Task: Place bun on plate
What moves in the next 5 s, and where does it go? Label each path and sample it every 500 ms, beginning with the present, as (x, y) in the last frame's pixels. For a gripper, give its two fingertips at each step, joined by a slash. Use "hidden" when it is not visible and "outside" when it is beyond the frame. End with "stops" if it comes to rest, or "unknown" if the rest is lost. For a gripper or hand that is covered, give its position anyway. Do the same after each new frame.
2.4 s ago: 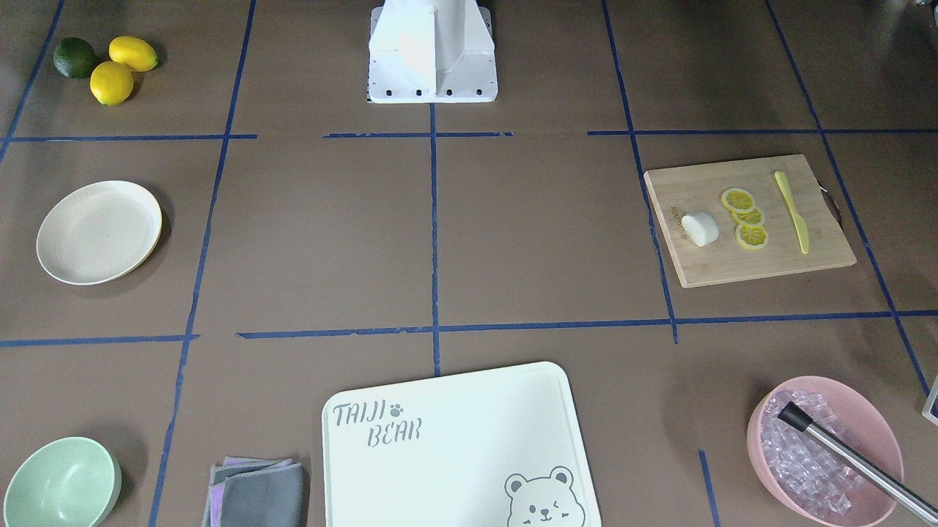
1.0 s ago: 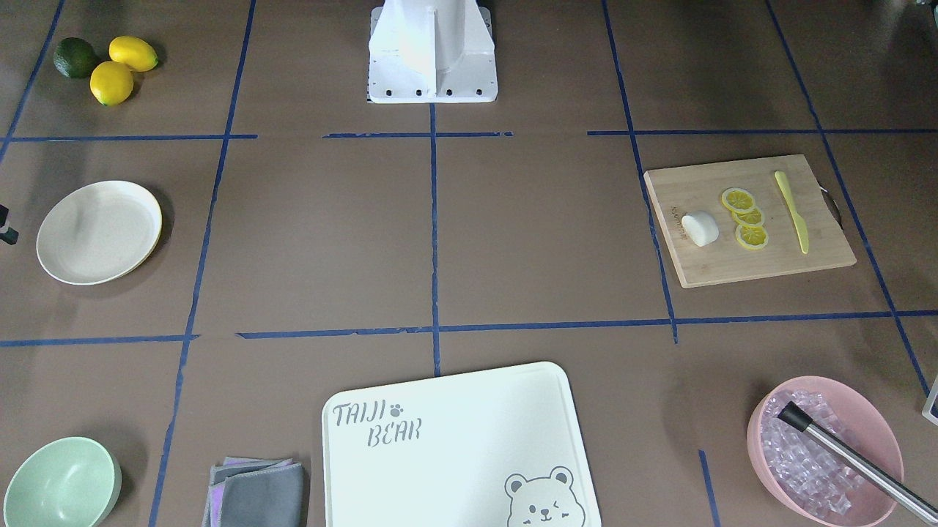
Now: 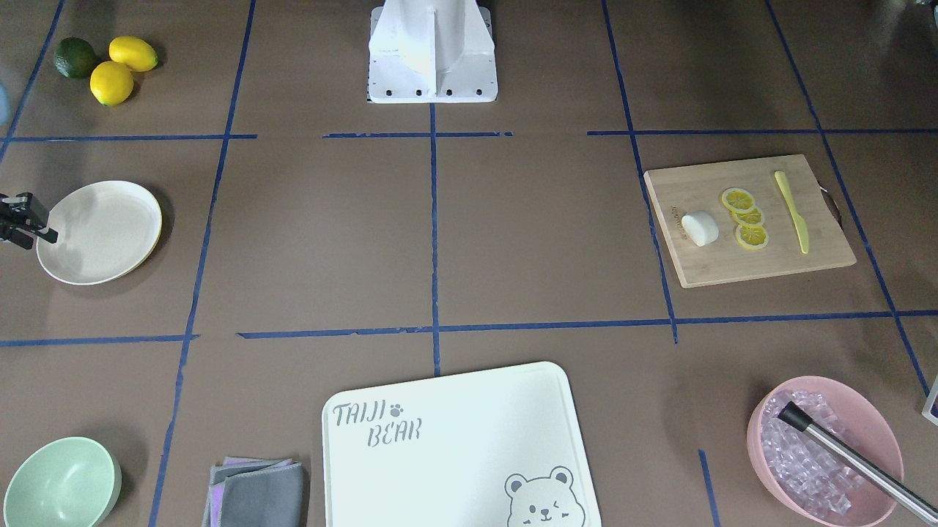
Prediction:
white round plate: (98, 231) (159, 234) (220, 236) (281, 239) (401, 236) (431, 231) (438, 228) stops
robot's left gripper: outside outside outside outside outside outside outside outside outside outside (914, 209)/(861, 199)
robot's right gripper: (60, 228)/(32, 235) (54, 231)/(52, 232) (96, 233)/(94, 234) (218, 241)/(216, 241) (354, 234)/(352, 235) (386, 221)/(384, 221) (387, 223)/(364, 226) (284, 249)/(228, 254) (73, 261)/(2, 277) outside outside

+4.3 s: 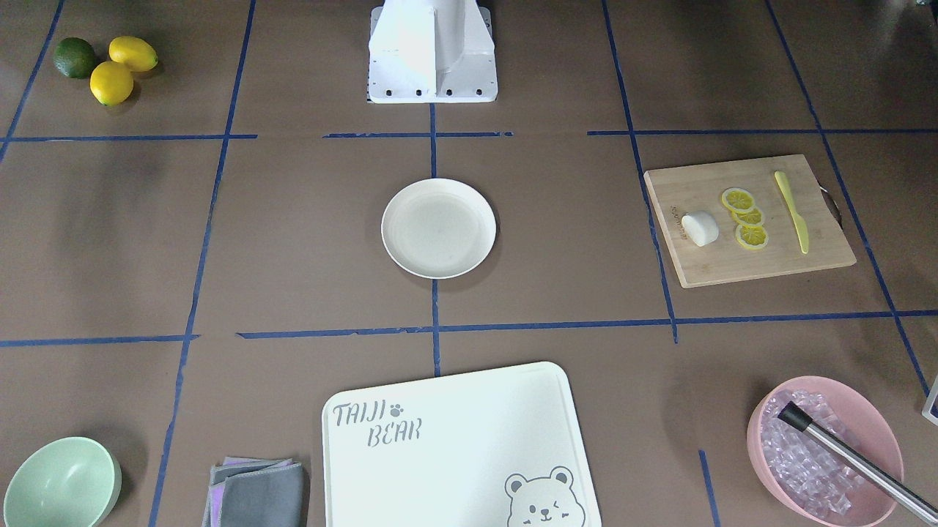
small white bun: (699, 228) (699, 228) (699, 228) (699, 228) (699, 228) (699, 228) (699, 228) (628, 231) (549, 234) (485, 234) (441, 230)
robot's left gripper: outside outside/(916, 190) (834, 214)/(782, 207) (747, 217)/(700, 218) (728, 211)/(685, 221) (718, 212)/(678, 223) (696, 220)/(686, 222) (661, 229)/(655, 230) (569, 225)/(563, 226) (476, 228)/(468, 228) (449, 220)/(440, 220)

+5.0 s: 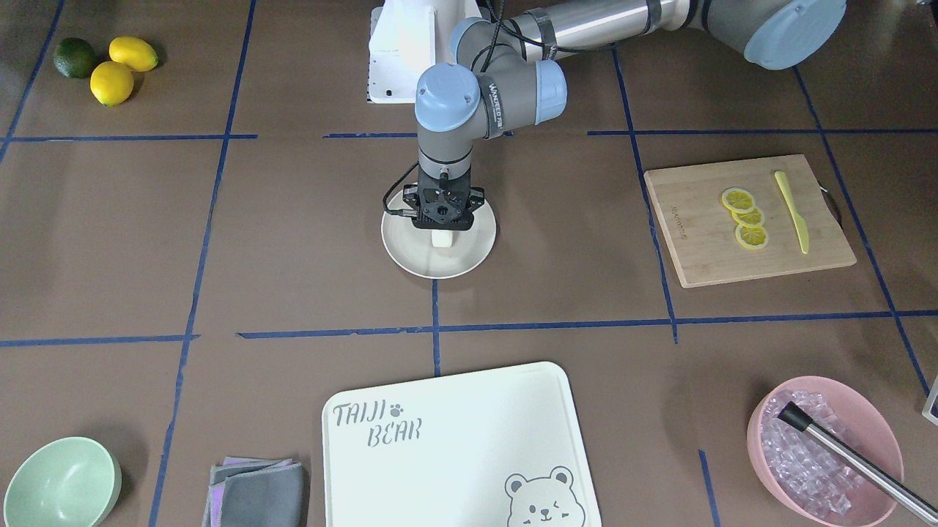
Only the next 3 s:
robot's left gripper: (449, 221)/(440, 220) (456, 218)/(426, 216) (495, 225)/(446, 222) (635, 247)/(584, 237) (869, 245)/(813, 231) outside outside

